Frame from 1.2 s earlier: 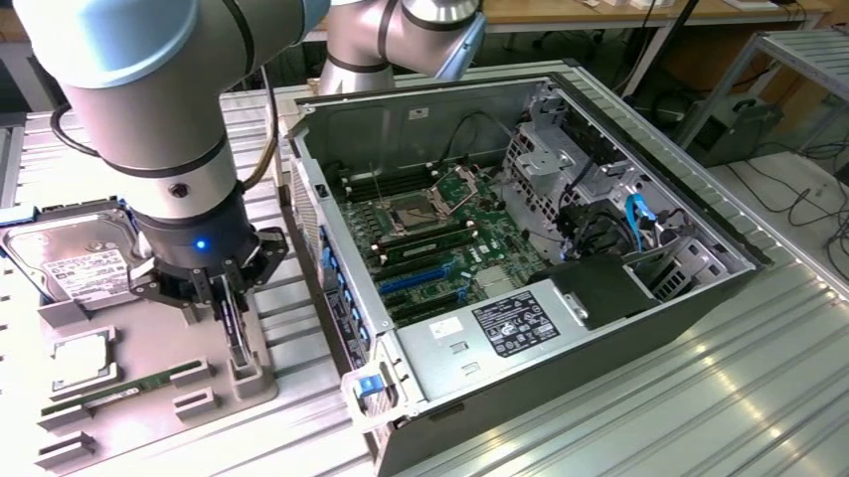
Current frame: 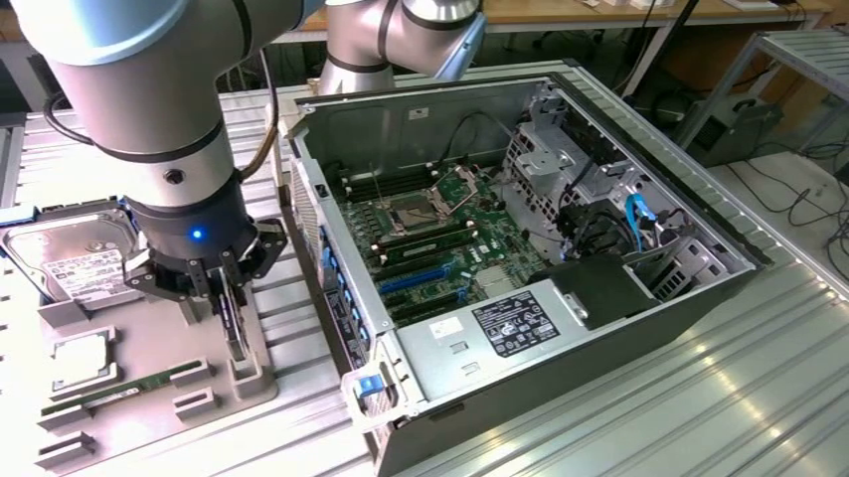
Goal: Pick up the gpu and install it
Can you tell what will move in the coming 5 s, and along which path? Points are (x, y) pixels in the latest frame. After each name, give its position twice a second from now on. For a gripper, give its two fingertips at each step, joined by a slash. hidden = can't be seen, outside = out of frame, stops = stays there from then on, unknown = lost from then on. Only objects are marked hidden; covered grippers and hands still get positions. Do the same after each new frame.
graphics card with fan: (229, 307) (228, 305) (227, 302) (226, 299) (225, 295) (220, 282) (210, 252) (200, 220) (192, 196) (188, 184) (185, 175)
gripper: (239, 300)/(220, 305) (238, 297)/(219, 303) (238, 295)/(219, 301) (237, 293)/(218, 299) (236, 290)/(217, 296) (232, 276)/(211, 282) (226, 259)/(205, 265) (214, 221)/(190, 227) (206, 194)/(180, 200) (203, 184)/(176, 190) (200, 175)/(173, 181)

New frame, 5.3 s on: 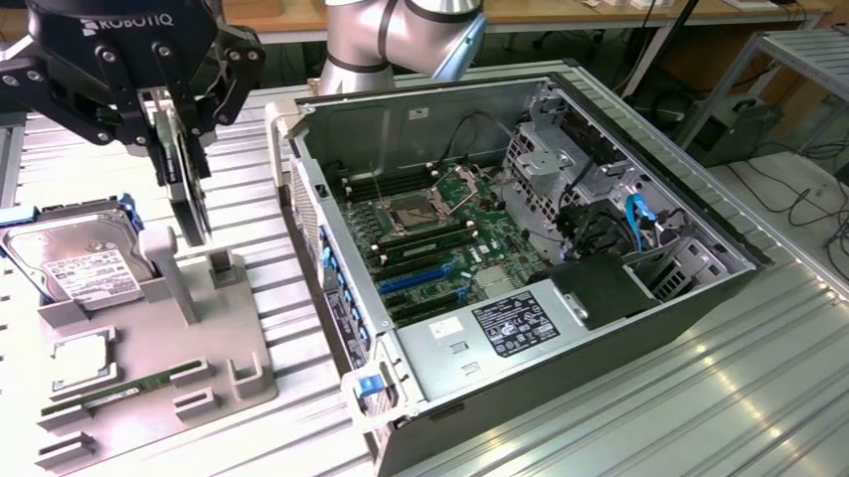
graphics card with fan: (183, 170) (186, 168) (189, 167) (192, 166) (194, 165) (200, 163) (207, 162) (214, 161) (223, 159) (231, 158) (239, 156)
gripper: (199, 170)/(171, 175) (198, 168)/(170, 174) (198, 168)/(170, 174) (200, 168)/(173, 173) (209, 167)/(182, 172) (216, 165)/(189, 171) (222, 164)/(195, 170) (228, 163)/(202, 169) (234, 162)/(208, 168) (242, 161)/(216, 166) (250, 160)/(224, 165)

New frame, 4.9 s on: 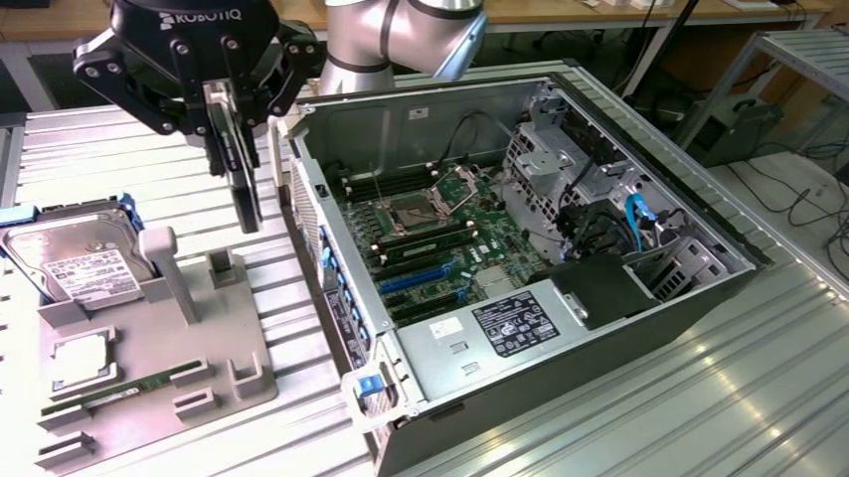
graphics card with fan: (237, 156) (246, 155) (254, 154) (263, 152) (272, 150) (281, 149) (292, 147) (302, 145) (311, 143) (321, 141) (331, 139)
gripper: (248, 160)/(223, 165) (256, 159)/(230, 164) (264, 158)/(239, 163) (272, 156)/(247, 161) (279, 155)/(255, 160) (288, 154)/(264, 158) (298, 152)/(275, 157) (308, 151)/(285, 155) (317, 149)/(294, 154) (325, 148)/(303, 152) (334, 146)/(312, 151)

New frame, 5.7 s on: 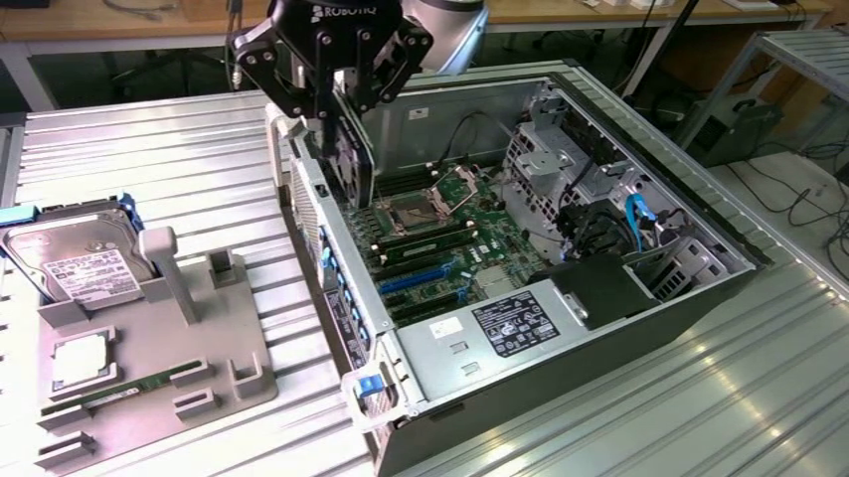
graphics card with fan: (348, 138) (360, 136) (370, 134) (379, 133) (390, 131) (401, 129) (411, 127) (424, 125) (437, 123) (450, 121) (463, 119)
gripper: (350, 144)/(328, 148) (362, 142)/(341, 146) (372, 140)/(351, 144) (381, 139)/(361, 143) (390, 137)/(370, 141) (402, 135)/(382, 139) (415, 134)/(396, 137) (432, 132)/(414, 135) (448, 131)/(430, 134) (461, 129)/(444, 133) (470, 129)/(453, 132)

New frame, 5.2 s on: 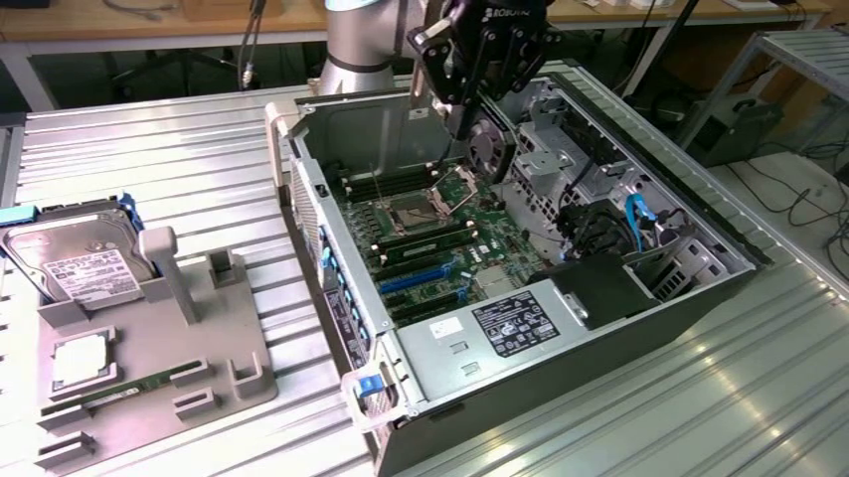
graphics card with fan: (468, 118) (477, 116) (485, 114) (495, 113) (504, 111) stops
gripper: (474, 128)/(458, 132) (484, 128)/(468, 131) (492, 128)/(476, 131) (503, 127)/(487, 130) (512, 126)/(496, 129) stops

